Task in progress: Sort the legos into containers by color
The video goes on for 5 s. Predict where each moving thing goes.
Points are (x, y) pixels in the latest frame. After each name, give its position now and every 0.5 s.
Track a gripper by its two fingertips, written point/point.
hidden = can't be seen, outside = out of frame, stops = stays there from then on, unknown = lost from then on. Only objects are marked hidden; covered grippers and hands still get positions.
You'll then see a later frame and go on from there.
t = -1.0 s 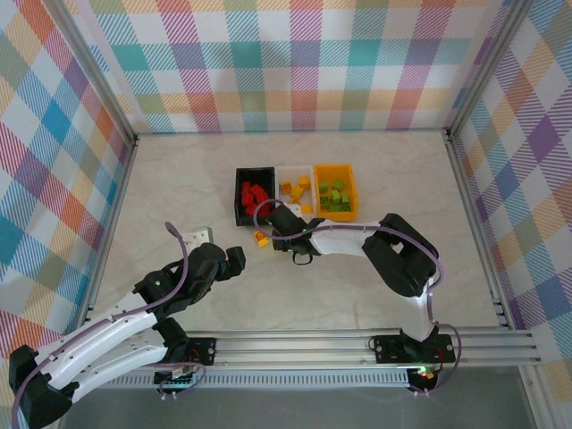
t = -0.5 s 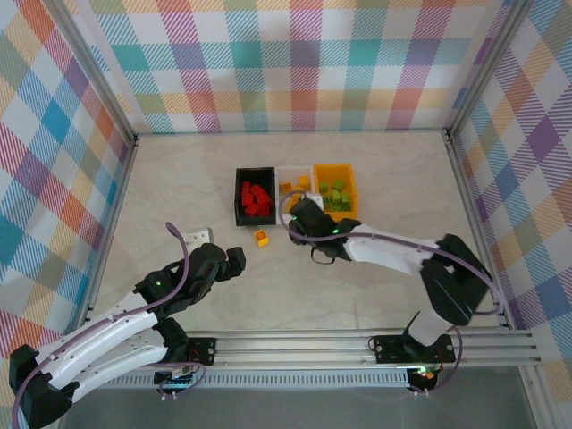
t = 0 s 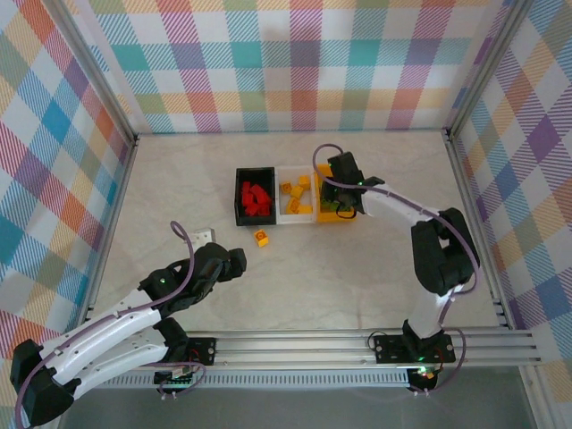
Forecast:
yellow lego brick: (261, 238) (261, 238) hidden hidden hidden (286, 205) stops
robot's left gripper: (205, 260)/(237, 254) (201, 255)/(234, 248) (197, 255)/(230, 248) (197, 256)/(230, 248) (197, 255)/(231, 248) (197, 250)/(231, 243) (190, 223)/(224, 212) (163, 211)/(194, 202) (175, 218)/(205, 213) stops
robot's right gripper: (326, 189)/(337, 191) (283, 211)/(307, 207) (251, 244)/(275, 235) (256, 237)/(267, 233) (281, 201)/(291, 199) (281, 186)/(306, 182) (312, 207)/(342, 206) (333, 212)/(365, 217) (349, 218)/(381, 220) (384, 215)/(417, 219) (383, 210)/(413, 213)

